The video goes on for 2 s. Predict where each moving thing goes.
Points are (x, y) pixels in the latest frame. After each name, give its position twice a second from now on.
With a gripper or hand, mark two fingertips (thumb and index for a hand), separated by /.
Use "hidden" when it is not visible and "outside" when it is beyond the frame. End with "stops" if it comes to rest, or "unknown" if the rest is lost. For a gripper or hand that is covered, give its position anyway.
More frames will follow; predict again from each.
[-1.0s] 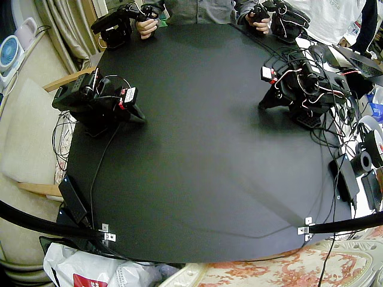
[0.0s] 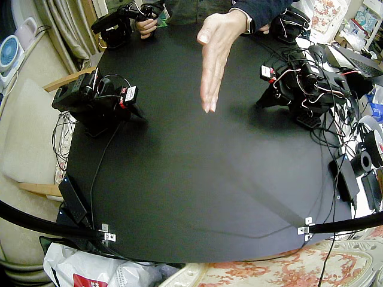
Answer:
left gripper: (145, 118)/(144, 120) (137, 78)/(131, 84) (133, 73)/(127, 79) (129, 76)/(125, 83) (125, 79)/(123, 86)
operator hand on the left: (148, 16)/(154, 20) (158, 7)/(162, 10) (154, 3)/(158, 6) (146, 2)/(151, 4) (138, 0)/(144, 1)
open hand with dark sleeve: (202, 41)/(206, 112) (186, 16)/(191, 90) (193, 8)/(196, 62) (207, 4)/(206, 32) (220, 0)/(215, 2)

